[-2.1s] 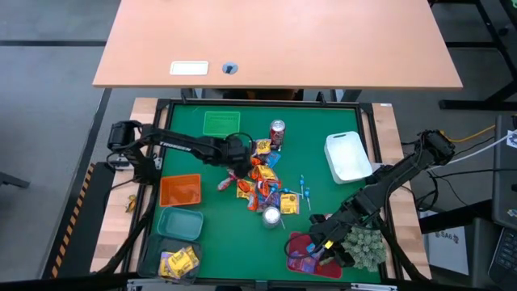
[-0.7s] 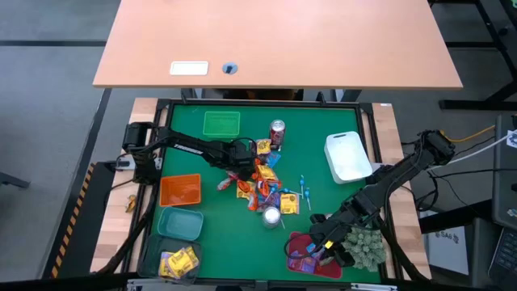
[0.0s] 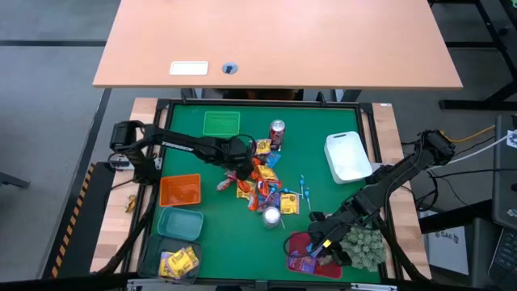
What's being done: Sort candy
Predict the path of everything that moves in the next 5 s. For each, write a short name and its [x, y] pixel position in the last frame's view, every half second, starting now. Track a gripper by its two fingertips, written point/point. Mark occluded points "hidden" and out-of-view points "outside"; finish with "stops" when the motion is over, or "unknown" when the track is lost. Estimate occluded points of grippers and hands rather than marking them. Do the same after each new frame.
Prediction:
long orange wrapped candy: [254, 162] [252, 160] [252, 160] [252, 160] [252, 160] [252, 160] [252, 160] [252, 160] [253, 162] [254, 162] [250, 148]
robot's left gripper: [237, 161]/[237, 161] [236, 144]/[236, 144] [229, 123]/[229, 123] [226, 119]/[229, 122] [230, 120]/[236, 126] [248, 140]/[250, 148] [250, 152]/[251, 161] [252, 159]/[253, 167] [252, 162]/[253, 163] [252, 162]/[252, 162] [250, 151]/[250, 151]
robot's right gripper: [316, 258]/[313, 250] [302, 242]/[299, 234] [286, 212]/[285, 205] [286, 198]/[286, 191] stops

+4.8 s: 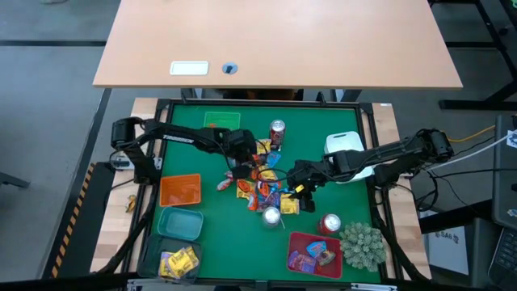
long orange wrapped candy: [253, 157] [246, 140] hidden [229, 123] [229, 123] [229, 123] [229, 123] [229, 123] [229, 123] hidden hidden
robot's left gripper: [251, 157]/[251, 157] [241, 132]/[241, 132] [222, 118]/[222, 118] [221, 118]/[224, 123] [221, 117]/[225, 123] [221, 117]/[225, 123] [221, 117]/[225, 123] [221, 117]/[225, 123] [221, 117]/[225, 123] [221, 117]/[226, 123] [226, 122]/[230, 128]
robot's right gripper: [289, 198]/[289, 191] [288, 192]/[289, 186] [296, 182]/[299, 176] [297, 182]/[300, 176] [300, 186]/[306, 179] [300, 191]/[307, 184] [300, 192]/[305, 185] [301, 189]/[302, 188] [302, 185]/[302, 185] [324, 166]/[324, 166] [341, 158]/[341, 158]

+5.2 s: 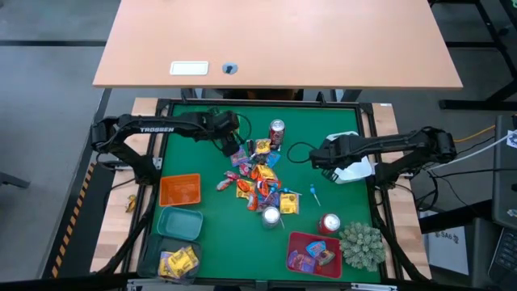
robot's left gripper: [230, 128]/[234, 135] [227, 161]/[230, 168] [223, 179]/[226, 186] [221, 183]/[225, 189] [220, 185]/[222, 188] [228, 188]/[228, 189] [237, 175]/[237, 176] [233, 135]/[233, 136] [222, 116]/[224, 118] stops
robot's right gripper: [341, 158]/[341, 158] [338, 162]/[344, 156] [338, 163]/[344, 155] [338, 171]/[344, 163] [335, 177]/[341, 169] [316, 184]/[321, 176] [311, 201]/[314, 192] [317, 202]/[321, 194] stops

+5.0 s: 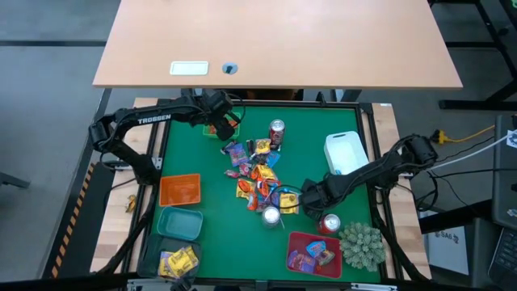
robot's left gripper: [221, 115]/[226, 121] [222, 115]/[226, 121] [224, 117]/[228, 124] [231, 128]/[234, 135] [235, 141]/[237, 148] [238, 154]/[239, 161] [241, 173]/[239, 181] [245, 182]/[242, 190] [244, 181]/[242, 188] [244, 183]/[243, 183] [243, 181]/[243, 181]
robot's right gripper: [315, 202]/[319, 195] [316, 200]/[316, 199] [314, 190]/[314, 189] [325, 165]/[325, 165] [342, 149]/[342, 149] [357, 150]/[357, 149] [355, 153]/[357, 148] [353, 154]/[356, 147] stops

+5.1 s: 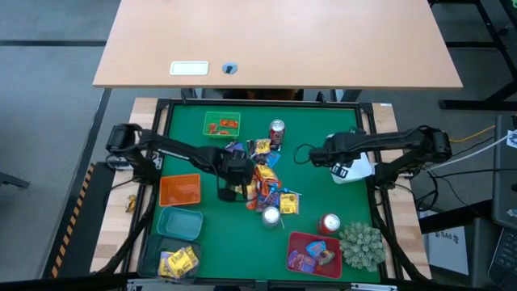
robot's left gripper: [244, 179]/[244, 179] [234, 147]/[234, 147] [227, 127]/[227, 127] [224, 120]/[224, 121] [223, 118]/[225, 123] [223, 117]/[226, 123] [223, 117]/[226, 123] [223, 117]/[226, 124] [230, 126]/[232, 133] [237, 151]/[239, 158] [245, 168]/[245, 176]
robot's right gripper: [348, 155]/[352, 147] [324, 164]/[328, 157] [304, 185]/[305, 177] [297, 196]/[298, 188] [291, 193]/[293, 185] [288, 193]/[290, 186] [288, 191]/[291, 184] [289, 191]/[291, 185] [290, 189]/[290, 188] [292, 185]/[292, 185] [305, 169]/[305, 169]

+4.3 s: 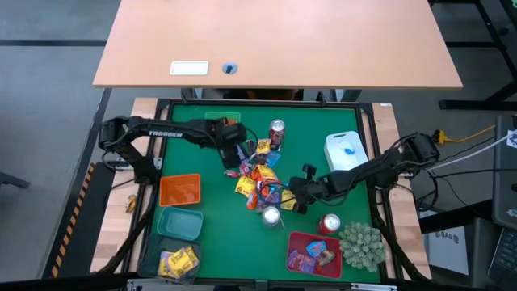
yellow candy packet: [245, 186] [245, 186] [245, 186] [245, 186] [245, 186] [245, 186] [246, 184] [244, 182] [217, 220] [190, 259] [189, 258]
robot's left gripper: [235, 141]/[237, 148] [241, 161]/[242, 169] [246, 176]/[247, 184] [246, 185]/[246, 193] [246, 192]/[245, 200] [245, 187]/[245, 194] [245, 190]/[245, 190] [243, 189]/[243, 189] [220, 231]/[220, 231] [181, 266]/[181, 266] [163, 271]/[165, 273]
robot's right gripper: [291, 187]/[291, 187] [297, 180]/[297, 180] [323, 153]/[323, 153] [348, 149]/[349, 148] [347, 151]/[352, 147] [340, 154]/[347, 147] [327, 158]/[333, 152] [310, 177]/[313, 169] [303, 190]/[306, 182] [296, 195]/[298, 186] [293, 199]/[294, 190]

